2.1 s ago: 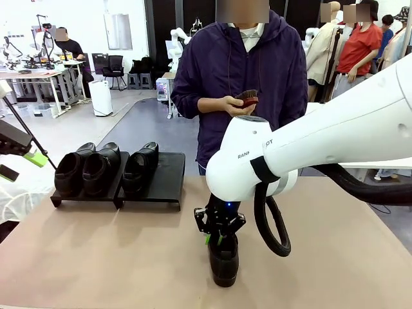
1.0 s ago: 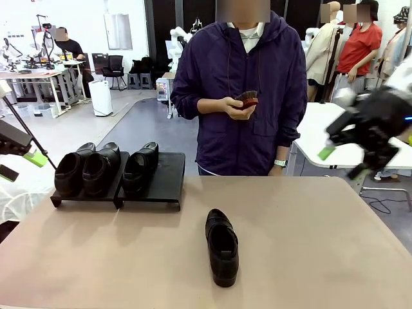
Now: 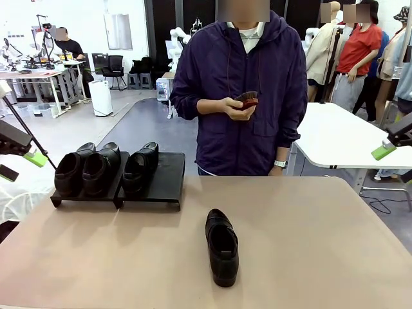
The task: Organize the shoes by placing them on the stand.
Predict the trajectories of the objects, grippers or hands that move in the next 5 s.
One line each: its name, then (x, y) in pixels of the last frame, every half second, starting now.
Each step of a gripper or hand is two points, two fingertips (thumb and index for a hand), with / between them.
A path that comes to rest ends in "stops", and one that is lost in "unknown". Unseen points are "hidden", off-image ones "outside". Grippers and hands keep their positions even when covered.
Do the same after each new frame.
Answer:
robot's left gripper: (42, 163)/(17, 176) (42, 163)/(17, 176) (52, 161)/(28, 177) (159, 207)/(122, 229) (210, 239)/(173, 249) (215, 236)/(179, 244) (215, 245)/(180, 251) (223, 245)/(191, 248) (221, 246)/(189, 248) (213, 247)/(197, 248) (210, 248)/(208, 248)

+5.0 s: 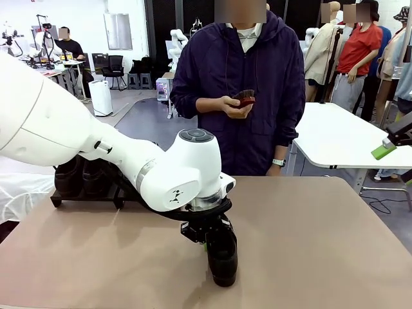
black leather shoe: (221, 248) (222, 231) (201, 205) (168, 180) (165, 182) (163, 178) (160, 160) (161, 151) (165, 153) (172, 161) (174, 164)
robot's left gripper: (210, 248)/(208, 248) (213, 239)/(212, 239) (195, 193)/(194, 193) (152, 185)/(150, 185) (150, 190)/(148, 190) (148, 188)/(147, 188) (136, 155)/(135, 155) (152, 157)/(151, 157) (153, 158)/(152, 158) (160, 168)/(159, 168) (162, 169)/(161, 169)

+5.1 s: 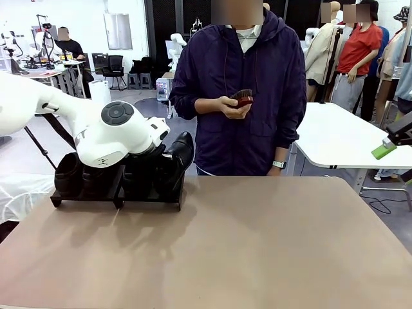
red wooden shoe brush: (241, 98) (241, 98) (241, 98) (242, 98) (242, 97) (243, 97) (245, 97) (248, 97) (251, 96) (255, 96) (260, 96)
hand on the left: (238, 102)/(250, 105) (238, 103)/(250, 105) (239, 103)/(251, 105) (239, 102)/(252, 104) (239, 101)/(252, 104) (240, 101)/(253, 103) (242, 101)/(254, 103) (244, 101)/(257, 103) (248, 100)/(260, 103) (252, 100)/(264, 103) (256, 100)/(269, 102)
hand on the right: (267, 185)/(271, 193) (267, 185)/(272, 193) (267, 186)/(272, 194) (268, 186)/(272, 194) (268, 186)/(273, 194) (269, 186)/(273, 194) (269, 186)/(274, 194) (270, 185)/(274, 193) (272, 186)/(277, 193) (276, 186)/(280, 194) (279, 187)/(284, 194)
robot's left gripper: (162, 169)/(161, 169) (160, 168)/(159, 169) (157, 169)/(156, 170) (163, 169)/(152, 170) (170, 164)/(146, 165) (176, 135)/(150, 137) (161, 127)/(138, 131) (27, 133)/(3, 137) (20, 176)/outside stops

